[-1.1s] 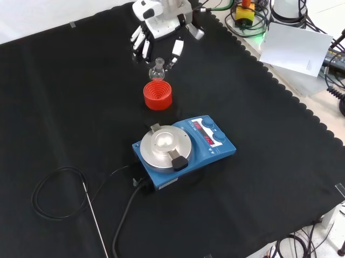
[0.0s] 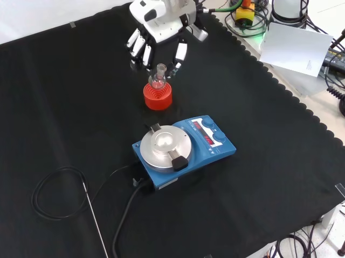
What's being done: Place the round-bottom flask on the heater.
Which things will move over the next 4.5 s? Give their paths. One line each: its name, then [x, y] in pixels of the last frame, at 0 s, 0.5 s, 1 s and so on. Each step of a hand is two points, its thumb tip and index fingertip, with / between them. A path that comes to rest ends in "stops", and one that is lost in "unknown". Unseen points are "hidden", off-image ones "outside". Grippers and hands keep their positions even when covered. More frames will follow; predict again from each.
clear round-bottom flask: [158, 78] [161, 92] [164, 107] [166, 118] [169, 126] [168, 131] [166, 133] [164, 135] stops
five-fingered robot hand: [168, 76]/[153, 73] [171, 90]/[156, 87] [174, 105]/[158, 103] [177, 115]/[161, 114] [180, 122]/[164, 122] [179, 125]/[163, 127] [176, 127]/[161, 129] [174, 128]/[158, 131] [174, 128]/[152, 133] [173, 128]/[146, 135]

